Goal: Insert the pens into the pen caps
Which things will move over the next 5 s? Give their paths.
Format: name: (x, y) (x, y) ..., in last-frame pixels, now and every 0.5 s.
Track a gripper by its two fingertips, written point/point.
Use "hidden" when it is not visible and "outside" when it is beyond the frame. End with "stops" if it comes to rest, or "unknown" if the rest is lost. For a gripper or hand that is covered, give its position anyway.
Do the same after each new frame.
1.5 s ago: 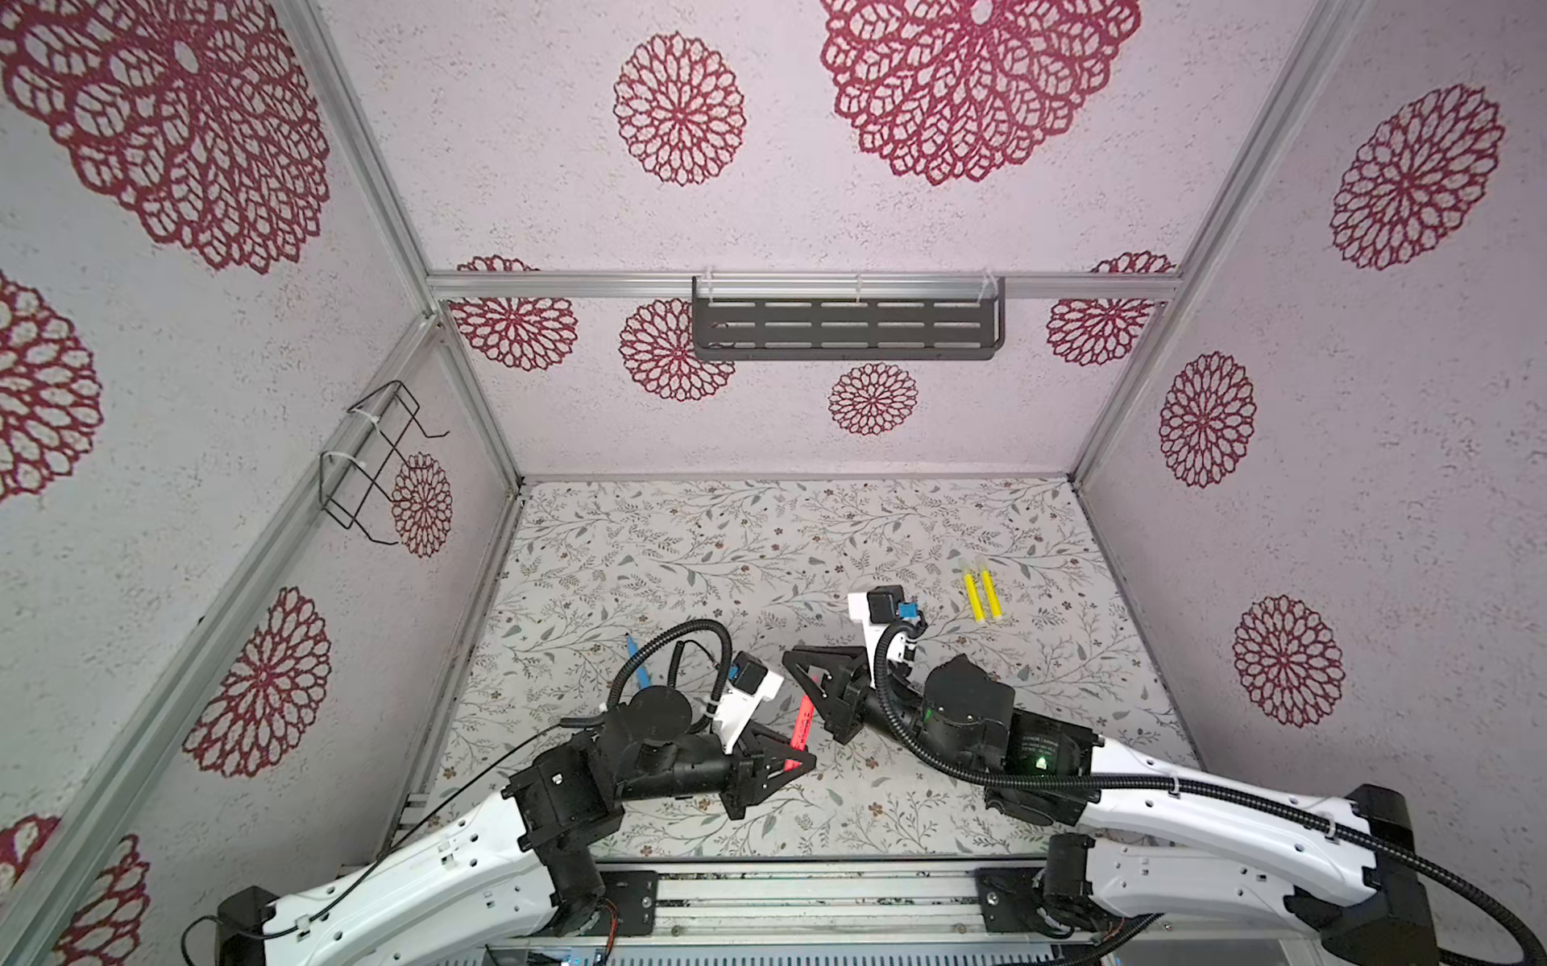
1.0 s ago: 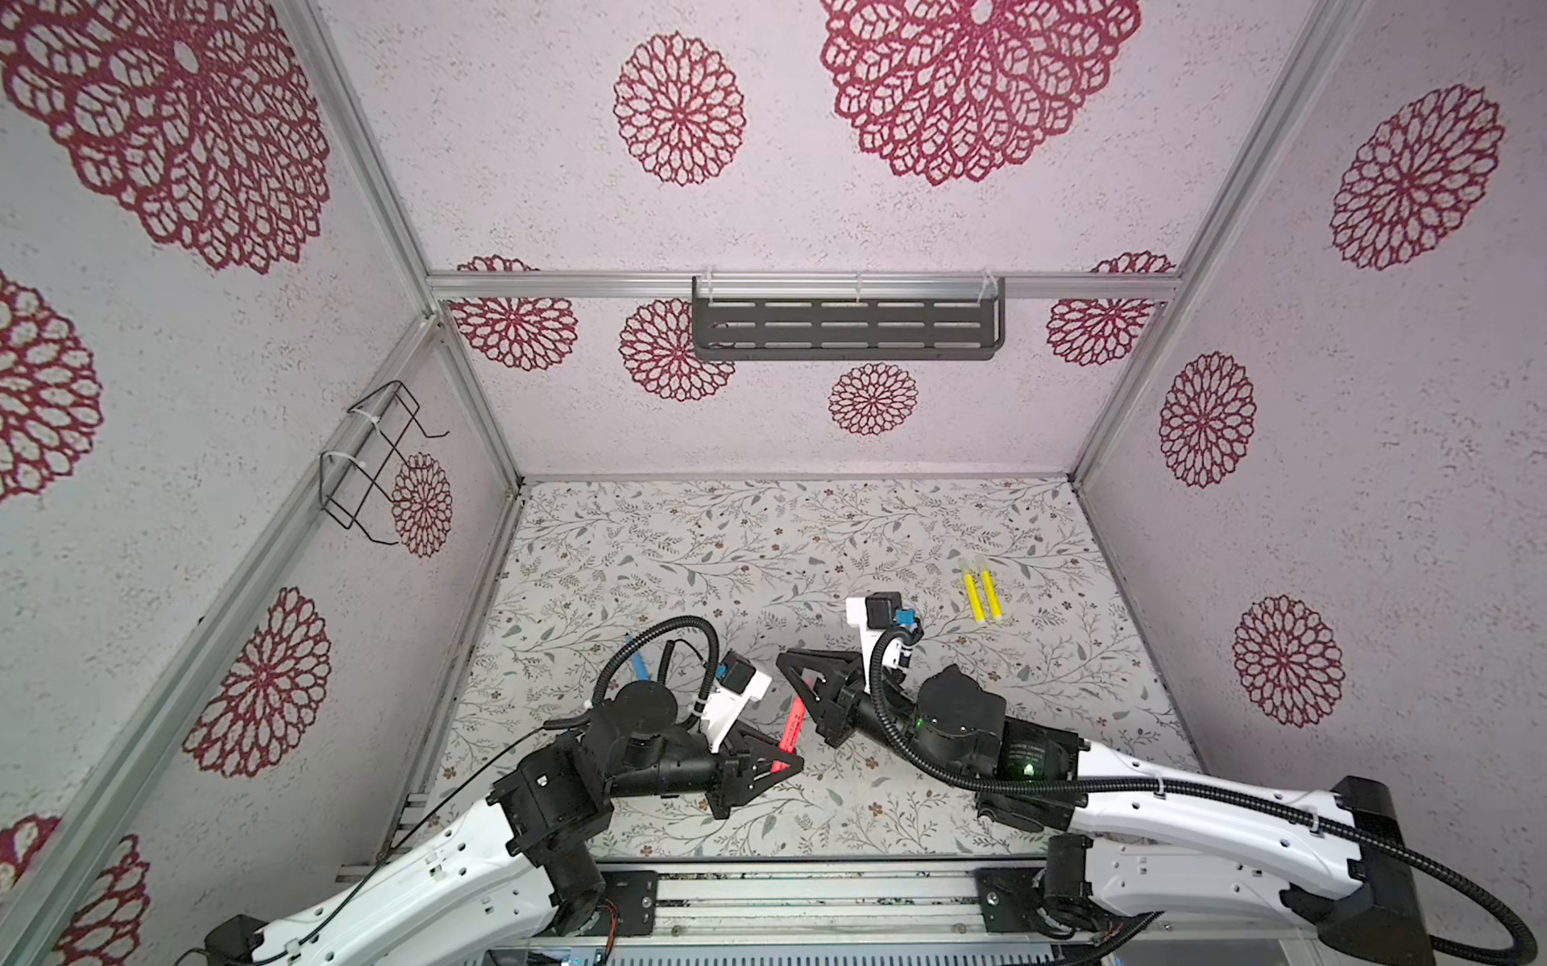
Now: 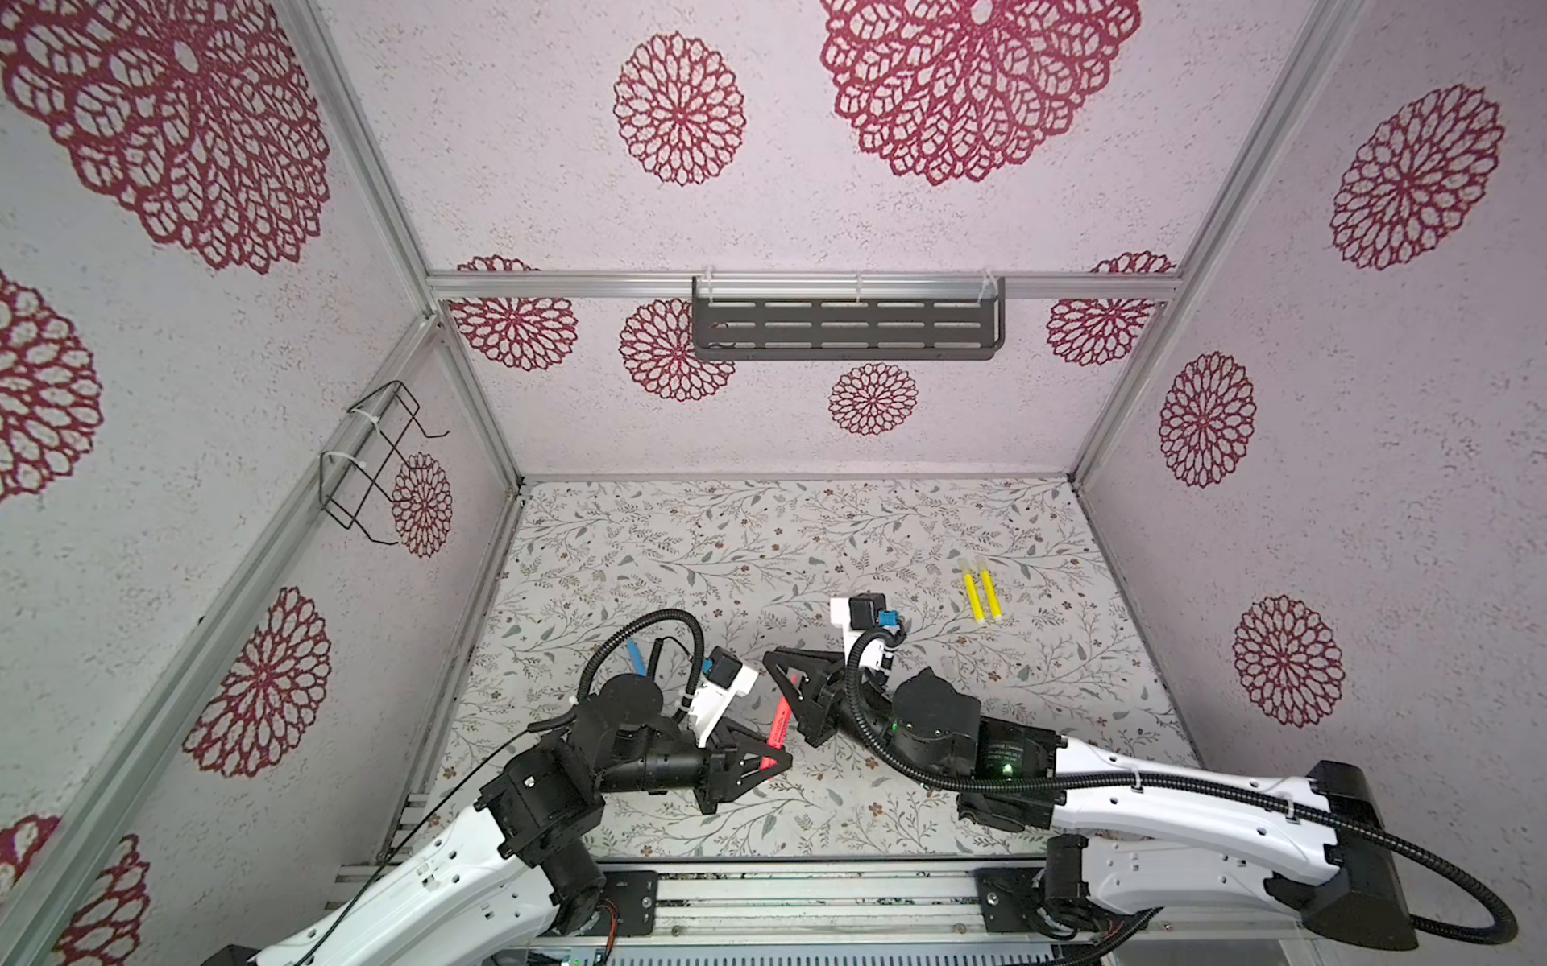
pink highlighter pen: (776, 729) (773, 686) (771, 642) (782, 650) (790, 657) (790, 657) (793, 659) (816, 637) (908, 594) (941, 593) (948, 596)
left gripper: (790, 763)/(781, 751) (793, 721)/(783, 710) (795, 679)/(786, 669) (801, 689)/(791, 677) (805, 698)/(795, 683) (807, 698)/(798, 683) (810, 698)/(800, 683) (819, 694)/(787, 671) (748, 679)/(710, 668) (713, 690)/(676, 688) (705, 696)/(666, 696)
right gripper: (764, 659)/(771, 652) (786, 691)/(804, 669) (807, 722)/(836, 686) (791, 693)/(809, 670) (778, 669)/(788, 657) (778, 667)/(788, 657) (776, 662)/(788, 654) (802, 636)/(812, 629) (898, 585)/(910, 578) (929, 591)/(947, 586) (935, 590)/(954, 585)

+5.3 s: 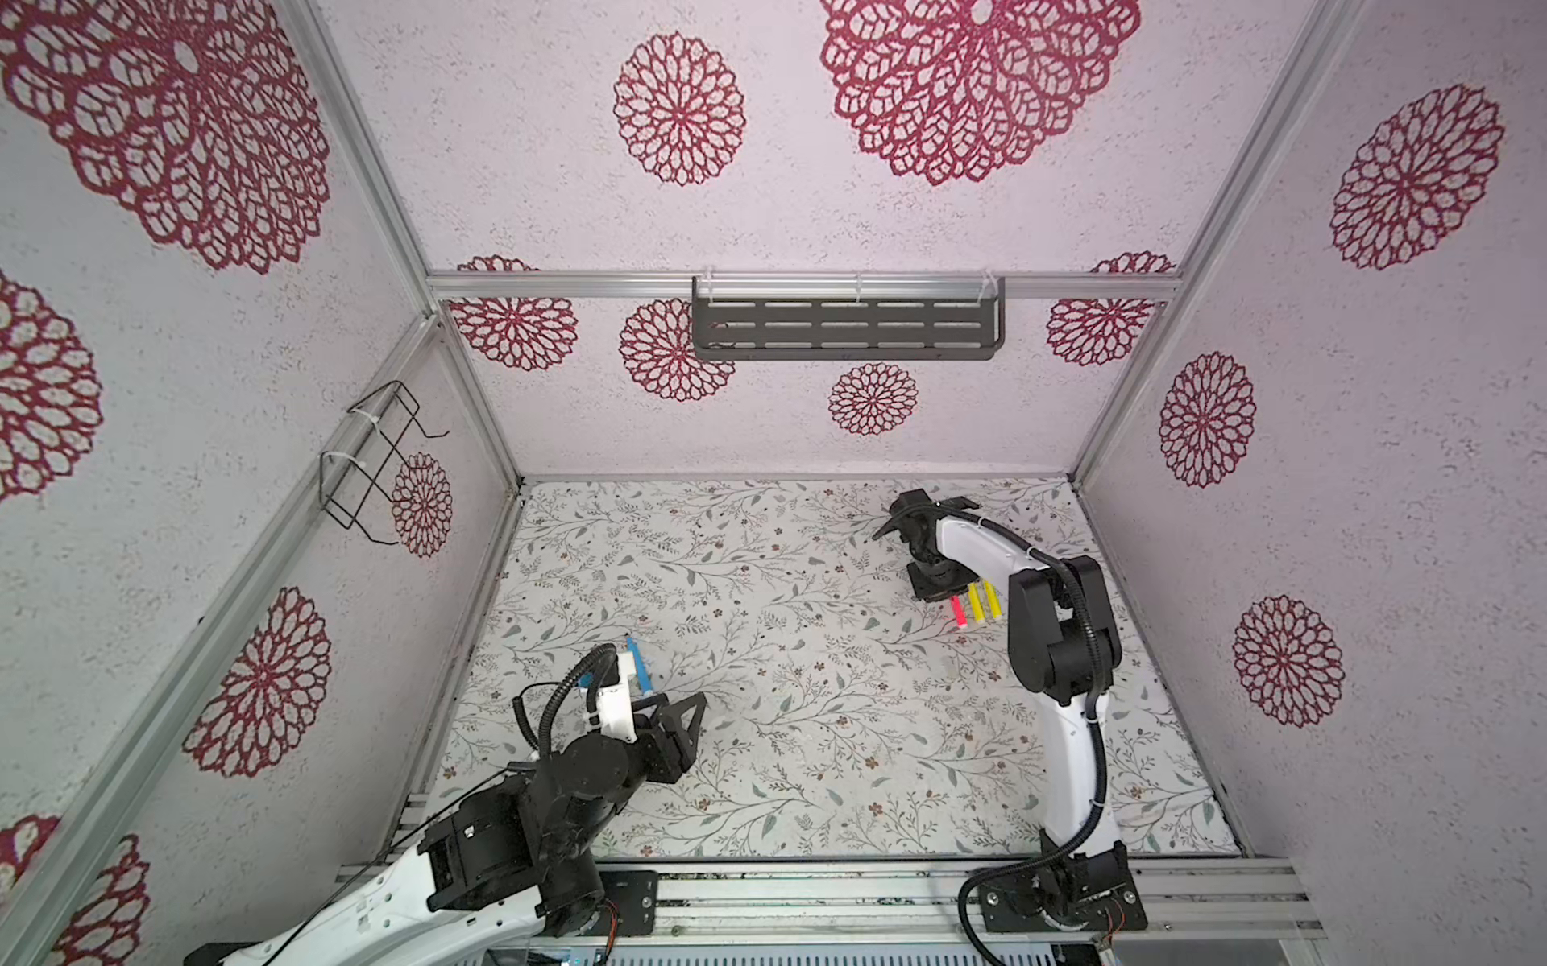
blue highlighter pen: (638, 664) (638, 664) (638, 664) (638, 664) (638, 664) (638, 664) (638, 664) (640, 662) (658, 660) (695, 681) (732, 702)
left gripper: (703, 698)/(665, 698) (703, 696)/(665, 696) (709, 677)/(677, 679) (696, 661)/(661, 667) (676, 654)/(634, 668) (666, 661)/(620, 683) (662, 664)/(623, 682) (659, 663)/(631, 672) (674, 662)/(651, 669) (708, 683)/(689, 687) (741, 705)/(728, 702)
right gripper: (940, 594)/(960, 589) (943, 594)/(972, 587) (914, 571)/(946, 561) (903, 587)/(927, 572) (906, 616)/(921, 595) (910, 628)/(922, 604) (910, 632)/(921, 608) (913, 638)/(922, 614) (916, 640)/(922, 616) (902, 642)/(910, 621) (856, 654)/(870, 638)

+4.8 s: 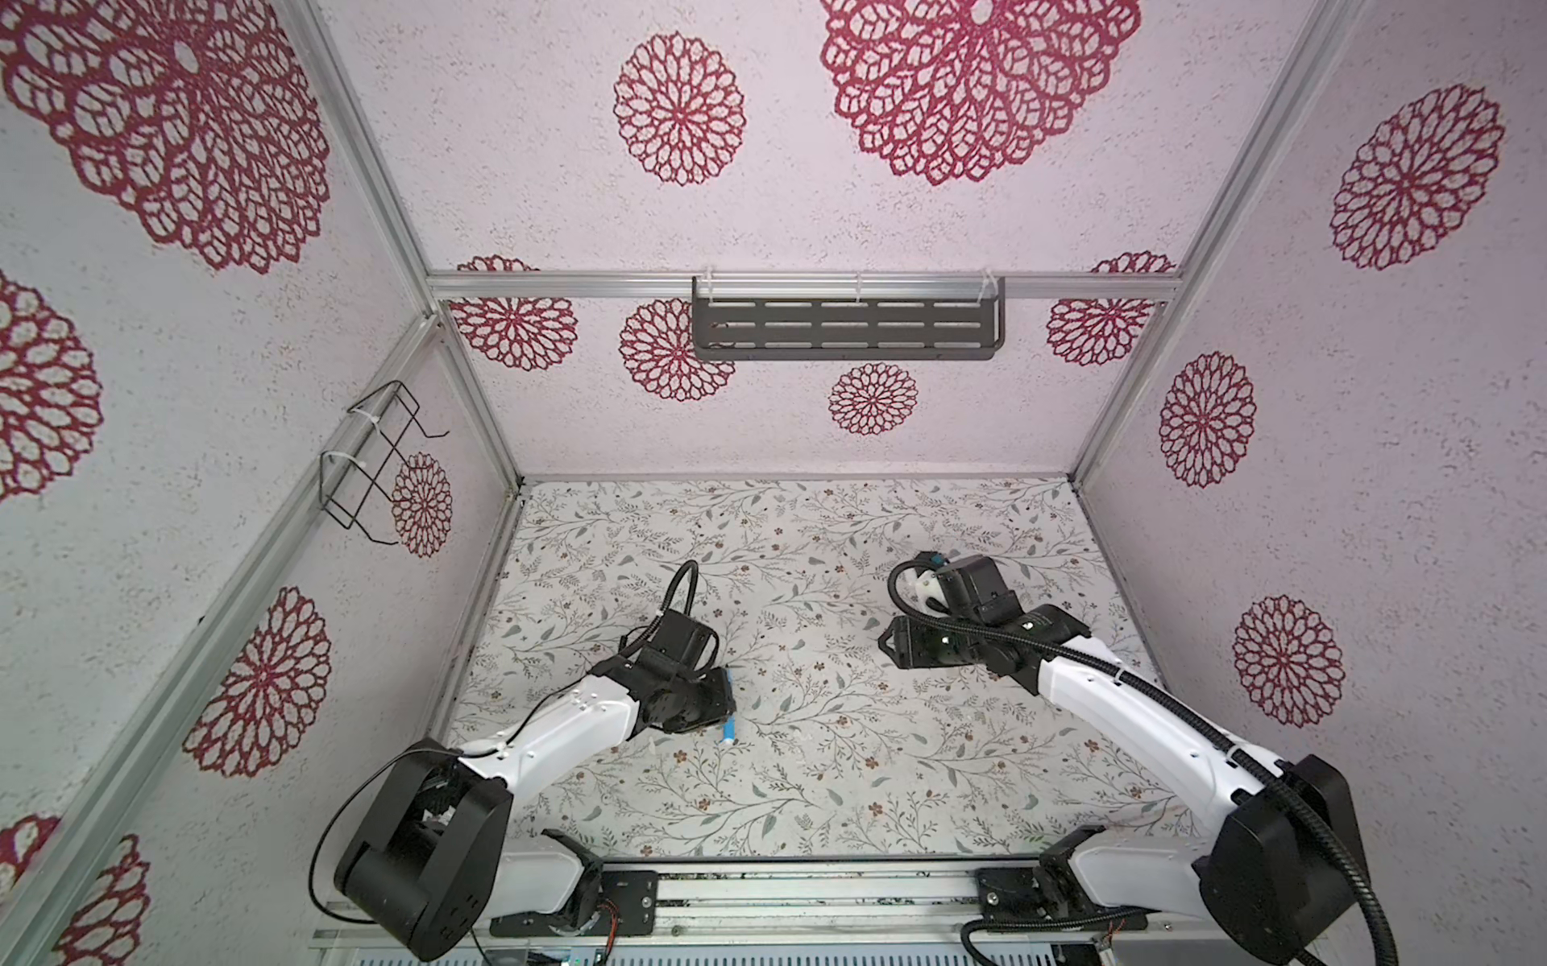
blue highlighter pen: (723, 705) (747, 696) (761, 691) (763, 691) (767, 689) (769, 686) (769, 686) (768, 684) (763, 682) (754, 679) (750, 684)
left gripper: (732, 708)/(718, 708) (755, 700)/(742, 694) (769, 696)/(757, 686) (771, 696)/(759, 687) (778, 699)/(763, 688) (788, 703)/(766, 688) (793, 710)/(766, 696) (789, 706)/(766, 696) (783, 704)/(763, 696) stops
right gripper: (880, 645)/(894, 628) (819, 667)/(832, 654) (774, 679)/(788, 667) (760, 675)/(774, 664) (755, 674)/(770, 663) (752, 674)/(769, 662) (749, 671)/(766, 662) (751, 669)/(768, 659) (791, 654)/(809, 643) (857, 628)/(876, 616) (922, 662)/(934, 640)

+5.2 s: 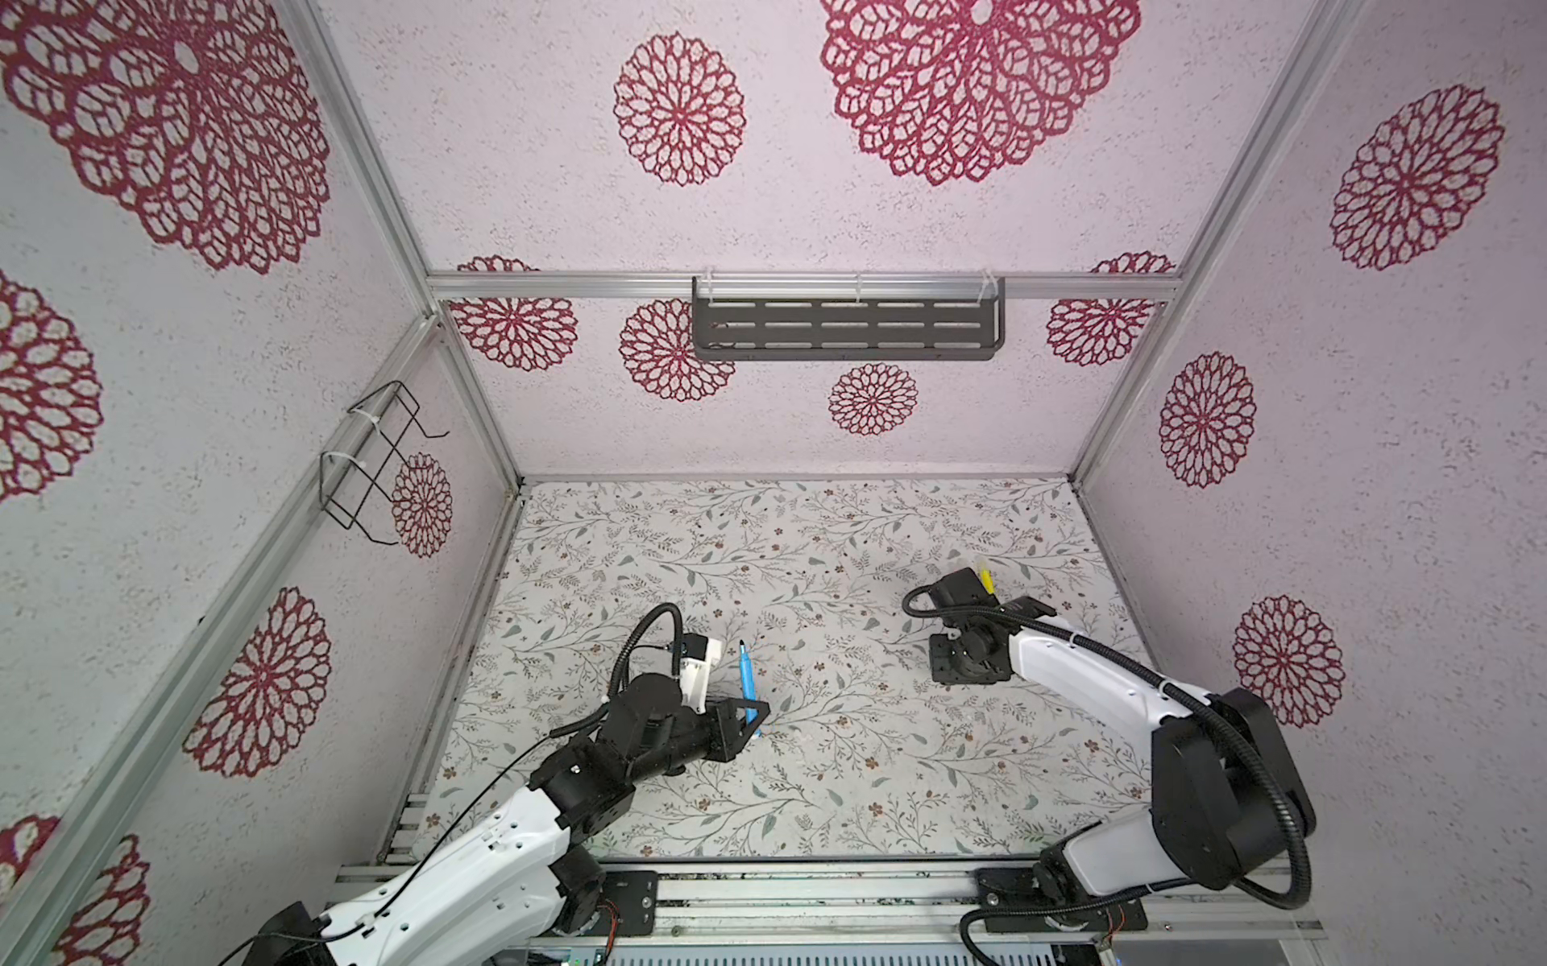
blue highlighter pen: (747, 686) (747, 696) (747, 700) (749, 697) (751, 696) (772, 690) (800, 690) (805, 694) (807, 698) (827, 703) (839, 705)
clear pen cap: hidden hidden hidden hidden (890, 625) (885, 649) (888, 678) (881, 617) (870, 560) (865, 563) (863, 584)
left gripper: (769, 708)/(754, 700) (767, 720)/(752, 712) (766, 724)/(752, 717) (769, 721)/(753, 714) (771, 721)/(756, 714) (793, 718)/(778, 709) (819, 721)/(807, 711) (825, 725)/(813, 715) (827, 727)/(815, 720) (846, 734)/(834, 724) (858, 737)/(846, 727)
right gripper: (935, 676)/(950, 652) (935, 666)/(958, 650) (941, 666)/(960, 655) (939, 665)/(955, 657) (907, 642)/(916, 635) (883, 651)/(891, 637) (886, 680)/(895, 657) (880, 621)/(887, 605) (868, 563)/(875, 553) (863, 565)/(868, 558) (861, 587)/(865, 580)

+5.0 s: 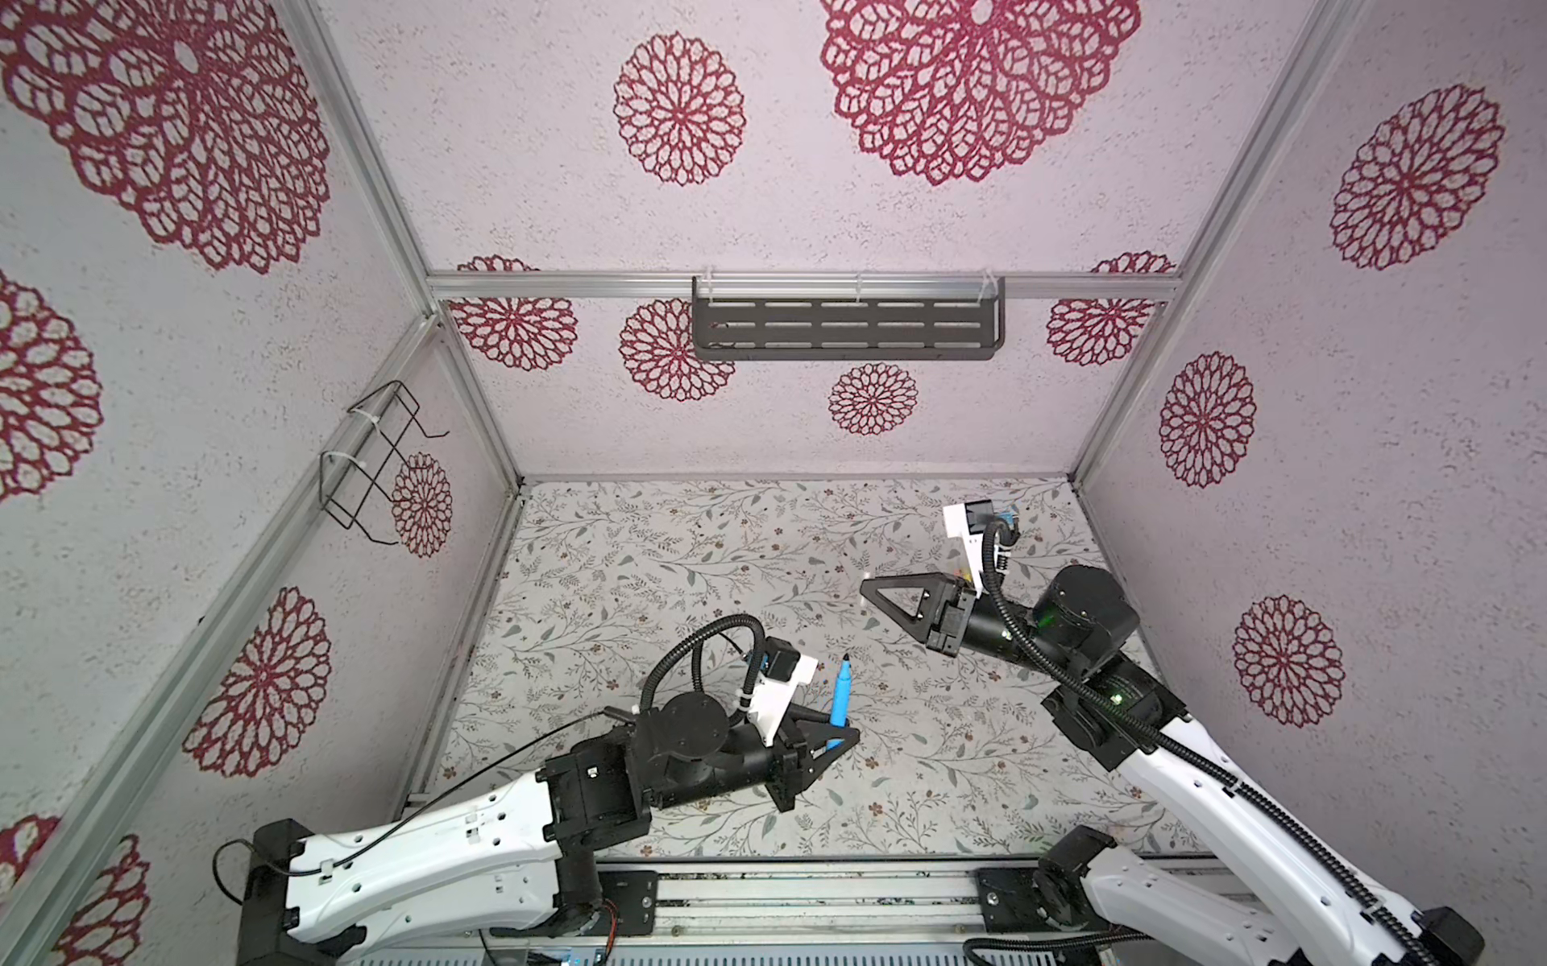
clear pen cap: (863, 584) (867, 597) (868, 609) (860, 620) (858, 625) (858, 623) (858, 616) (857, 619) (854, 632) (849, 649) (844, 667)
right gripper: (861, 587)/(865, 580) (865, 599)/(869, 592) (866, 611)/(871, 604) (858, 622)/(862, 615) (856, 628)/(861, 621) (856, 625)/(861, 618) (856, 619)/(861, 611) (854, 622)/(861, 615) (851, 635)/(859, 627) (845, 653)/(855, 642) (839, 671)/(851, 657)

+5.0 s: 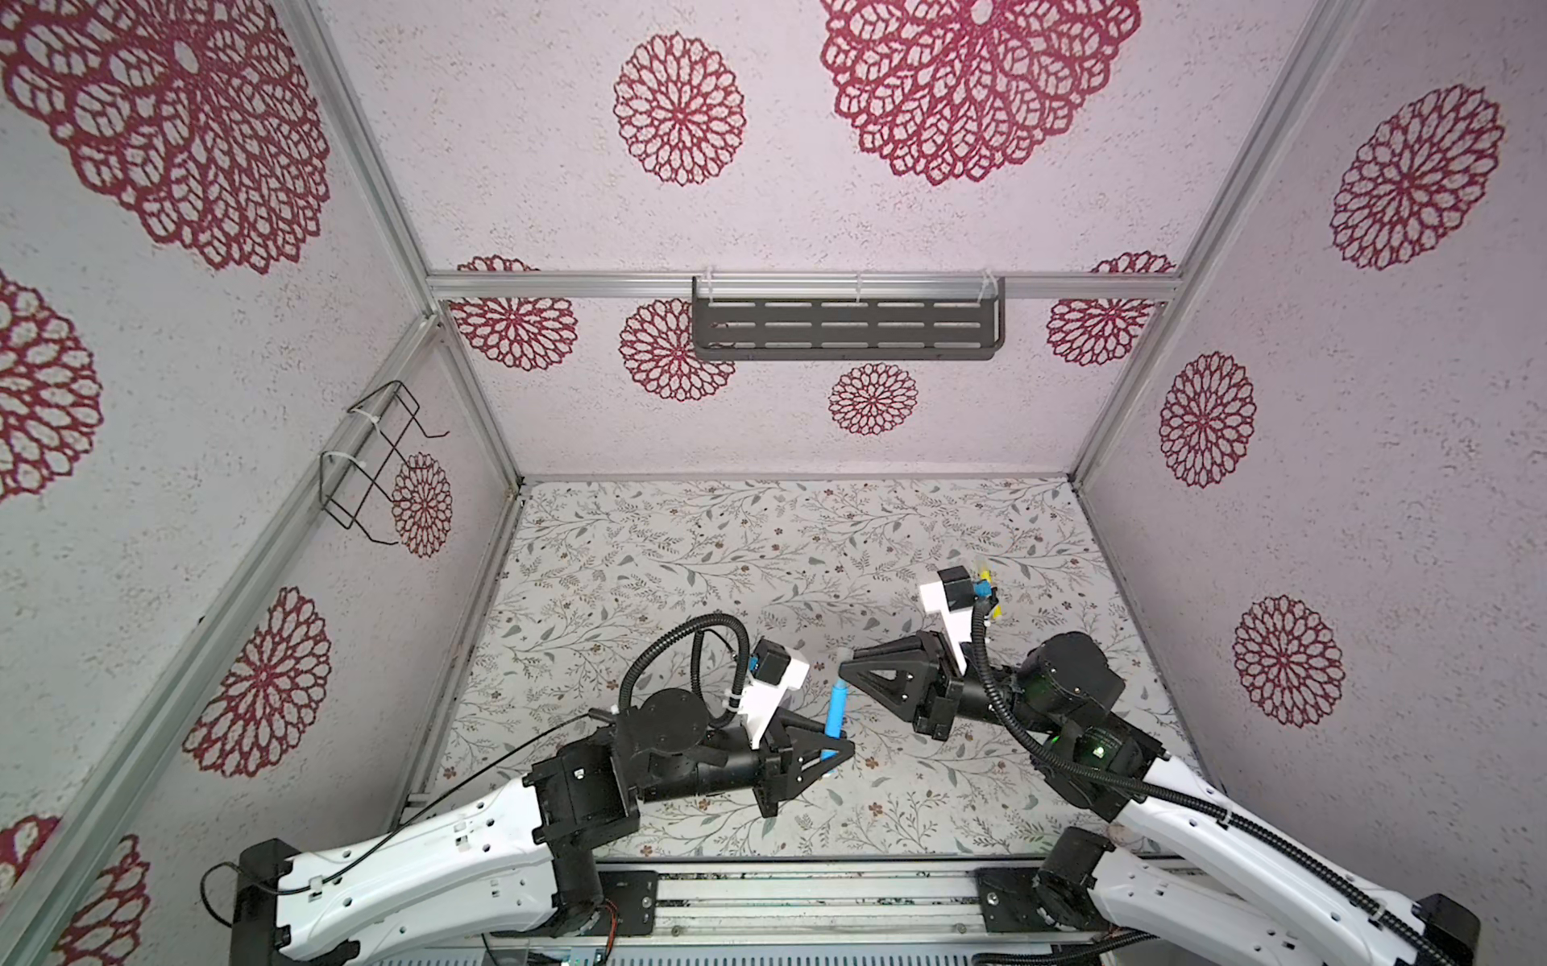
blue highlighter pen: (834, 715) (828, 691) (825, 689) (822, 691) (818, 700) (814, 712) (807, 717) (792, 713) (780, 710) stops
clear pen cap: (844, 667) (831, 646) (827, 647) (825, 650) (822, 659) (819, 671) (815, 676) (798, 672) (786, 669) (779, 666) (773, 662)
left gripper: (853, 749)/(841, 737) (849, 724)/(837, 714) (845, 716)/(833, 708) (842, 715)/(830, 706) (838, 726)/(825, 716) (832, 738)/(821, 729) (822, 744)/(812, 734) (810, 739)/(799, 730) (800, 737)/(787, 727) stops
right gripper: (839, 671)/(851, 657) (857, 702)/(857, 667) (832, 635)/(844, 605) (799, 612)/(818, 590) (793, 632)/(807, 617) (793, 648)/(803, 638) (788, 650)/(798, 642) (773, 644)/(781, 636) (761, 640)/(768, 633) (753, 638)/(761, 630) (747, 635)/(757, 625)

